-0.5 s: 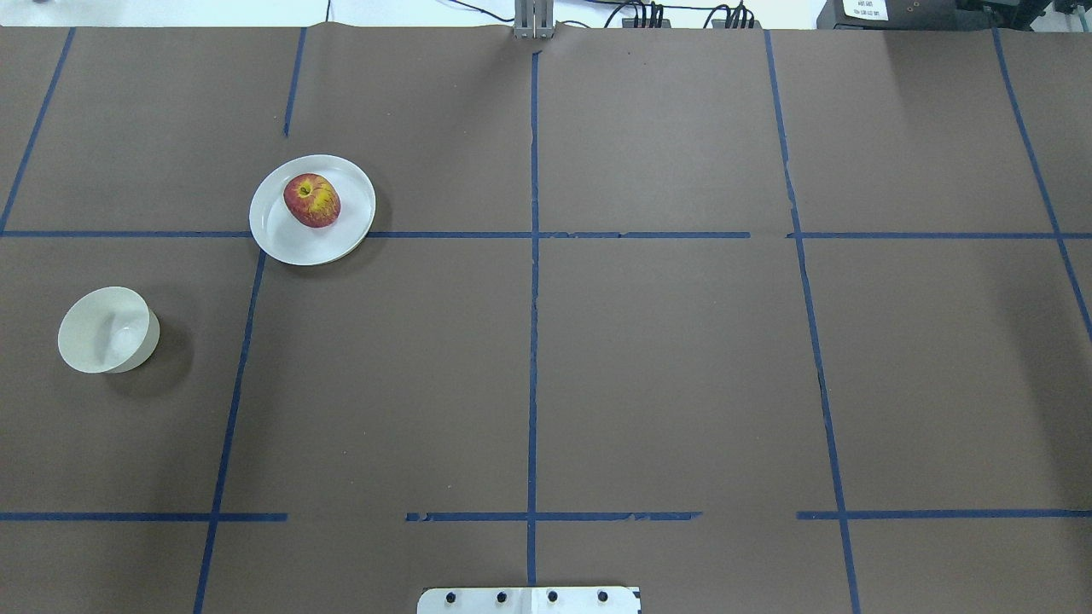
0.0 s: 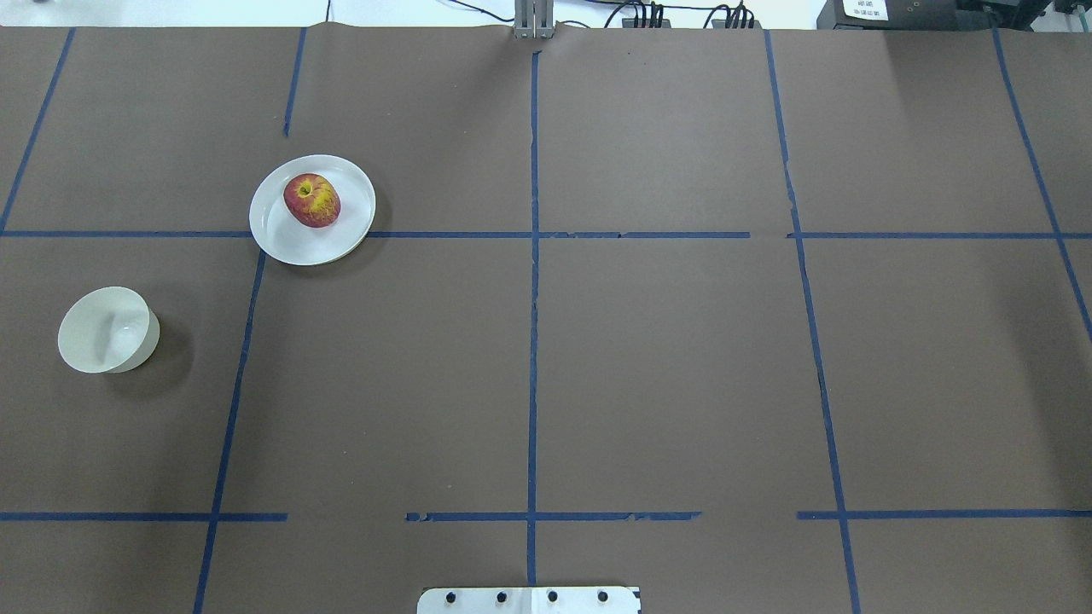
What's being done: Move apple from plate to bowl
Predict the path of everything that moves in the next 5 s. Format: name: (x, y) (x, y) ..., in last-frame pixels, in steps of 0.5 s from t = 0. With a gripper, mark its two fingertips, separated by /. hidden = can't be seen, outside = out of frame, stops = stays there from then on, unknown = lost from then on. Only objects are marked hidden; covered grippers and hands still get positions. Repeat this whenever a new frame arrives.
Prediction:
red and yellow apple: (312, 200) (312, 200) (312, 200) (312, 200) (312, 200) (312, 200) (312, 199) (308, 191) (294, 178) (190, 165) (52, 203)
robot's left gripper: outside outside (47, 114)/(114, 119) (223, 162)/(288, 159) (266, 188)/(328, 183) (280, 206)/(339, 200) (286, 211)/(343, 204) (293, 210)/(341, 203) (280, 183)/(325, 176) (177, 153)/(228, 150) (9, 211)/(68, 214)

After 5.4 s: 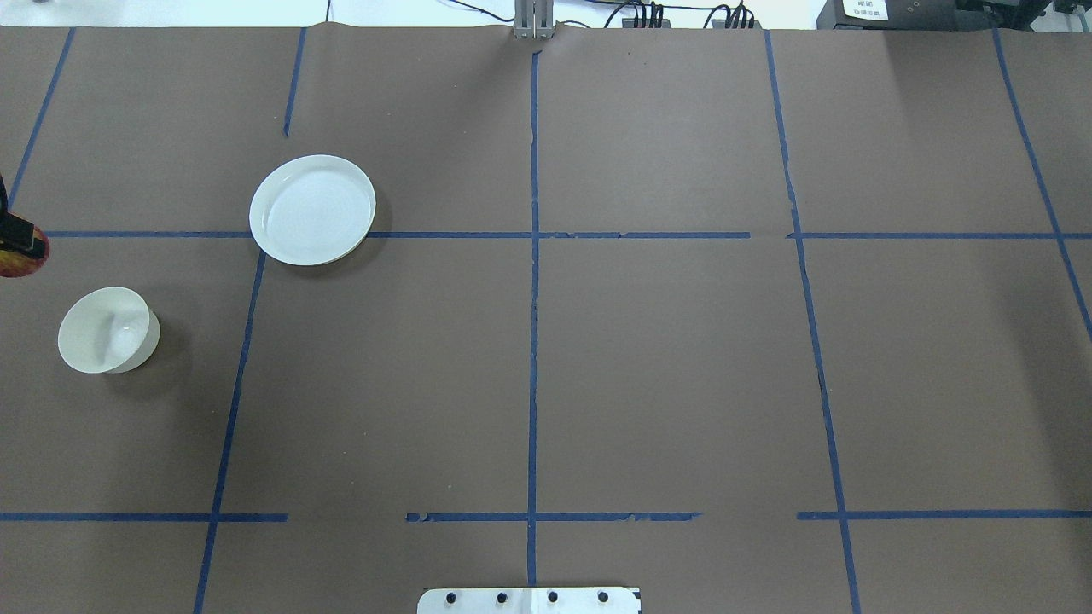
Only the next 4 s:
red and yellow apple: (14, 249) (68, 291) (98, 314) (106, 317) (113, 320) stops
robot's left gripper: outside/(41, 252) (51, 301)/(99, 294) (79, 324)/(126, 317) (74, 331)/(132, 323) (61, 327)/(123, 324) outside outside outside outside

